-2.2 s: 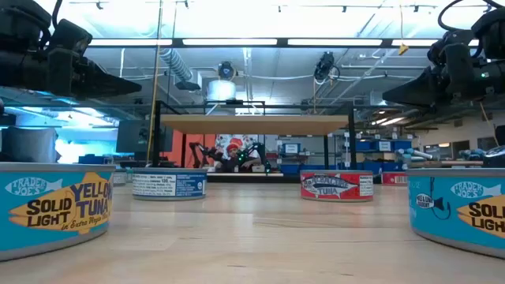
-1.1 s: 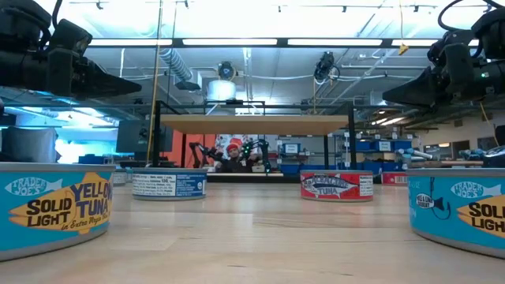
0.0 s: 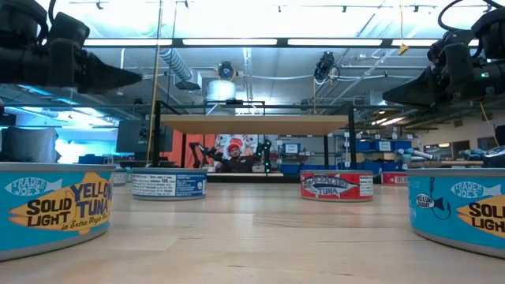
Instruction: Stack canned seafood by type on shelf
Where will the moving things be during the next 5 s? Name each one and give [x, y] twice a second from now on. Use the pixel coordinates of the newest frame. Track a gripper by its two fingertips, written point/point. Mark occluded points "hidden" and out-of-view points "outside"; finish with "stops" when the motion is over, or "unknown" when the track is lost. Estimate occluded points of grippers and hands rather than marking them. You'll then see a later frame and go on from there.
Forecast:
robot's left gripper: [142, 78]/[142, 78] [142, 64]/[142, 64] [142, 64]/[142, 63] [143, 83]/[143, 83] [142, 92]/[142, 91] [142, 95]/[142, 94] [143, 103]/[143, 103] stops
robot's right gripper: [382, 98]/[382, 98] [382, 98]/[382, 98] [382, 97]/[382, 98] [386, 45]/[386, 47] [385, 21]/[384, 21] [422, 66]/[422, 66] [478, 128]/[478, 128] [485, 167]/[485, 167] [445, 172]/[445, 173] [443, 148]/[444, 153] [447, 173]/[446, 177]

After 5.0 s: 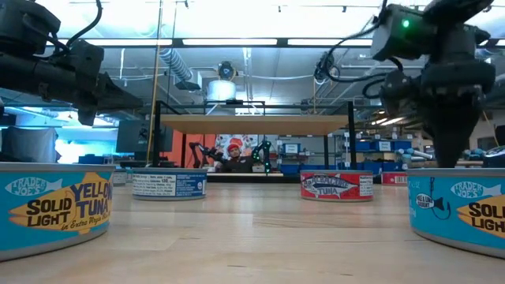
blue and white seafood can: hidden hidden hidden [397, 157] [413, 159] [420, 166] [442, 167] [456, 168] [451, 168] [441, 167] [436, 167]
robot's left gripper: [143, 105]/[143, 105] [143, 108]/[143, 107] [143, 108]/[143, 107] [143, 108]/[143, 107] [143, 108]/[143, 107] [143, 108]/[143, 108] [143, 108]/[143, 108] [147, 93]/[147, 93] [151, 76]/[151, 75] [154, 98]/[153, 97] [154, 98]/[154, 98]
robot's right gripper: [447, 173]/[446, 177] [439, 177]/[438, 178] [410, 149]/[410, 149] [398, 126]/[398, 126] [402, 123]/[402, 123] [417, 119]/[417, 119] [454, 88]/[446, 93] [471, 84]/[453, 98] [447, 83]/[433, 96] [429, 103]/[422, 111] [420, 123]/[417, 129]

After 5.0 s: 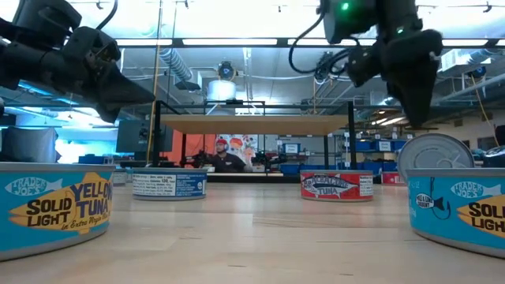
blue and white seafood can: [436, 167] [441, 167] [377, 129] [308, 89] [249, 57] [248, 78] [248, 100] [247, 110] [247, 111] [247, 111] [256, 112]
robot's left gripper: [154, 98]/[154, 98] [156, 100]/[156, 99] [155, 102]/[155, 101] [156, 100]/[156, 100] [160, 88]/[160, 88] stops
robot's right gripper: [421, 124]/[417, 129] [441, 143]/[433, 148] [428, 143]/[426, 148] [357, 81]/[358, 93] [252, 34]/[258, 48] [251, 83]/[259, 93] [252, 89]/[263, 102] [254, 84]/[267, 98] [249, 68]/[250, 69] [251, 99]/[252, 99] [266, 109]/[266, 110]

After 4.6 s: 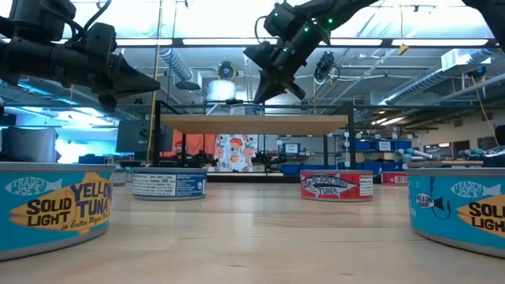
blue and white seafood can: [247, 111] [259, 112] [271, 112] [278, 113] [280, 114] [287, 116] [298, 118] [311, 119] stops
robot's right gripper: [254, 102]/[255, 103] [275, 109]/[275, 110] [289, 83]/[289, 83] [273, 93]/[274, 93] [277, 109]/[277, 109] [289, 115]/[290, 115] [303, 116]/[303, 116] [310, 115]/[311, 116] [308, 114]/[309, 115] [305, 113]/[306, 113] [301, 112]/[301, 112]

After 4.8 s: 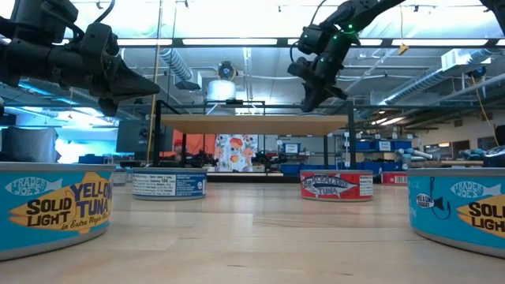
robot's left gripper: [160, 89]/[160, 89] [160, 90]/[160, 89] [163, 68]/[163, 67] [161, 60]/[161, 60] [165, 36]/[165, 35] [166, 35]/[166, 35] outside [69, 62]/[68, 61] [62, 123]/[68, 113] [43, 148]/[58, 144] [20, 170]/[28, 173]
robot's right gripper: [303, 112]/[304, 112] [298, 110]/[298, 111] [287, 69]/[288, 70] [252, 22]/[252, 22] outside [275, 1]/[275, 1] [391, 3]/[391, 3] [426, 7]/[426, 7] [434, 3]/[434, 4] [434, 4]/[434, 5] [427, 8]/[427, 8]

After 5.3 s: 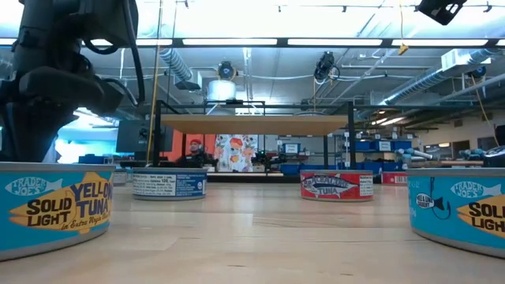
robot's left gripper: [24, 173]/[28, 174] [64, 115]/[64, 115] [64, 125]/[65, 121] [54, 163]/[55, 164] [42, 172]/[42, 172] [37, 136]/[37, 135] [12, 171]/[9, 174] [29, 160]/[28, 159] [29, 161]/[28, 159] [33, 161]/[33, 159] [24, 174]/[23, 175]

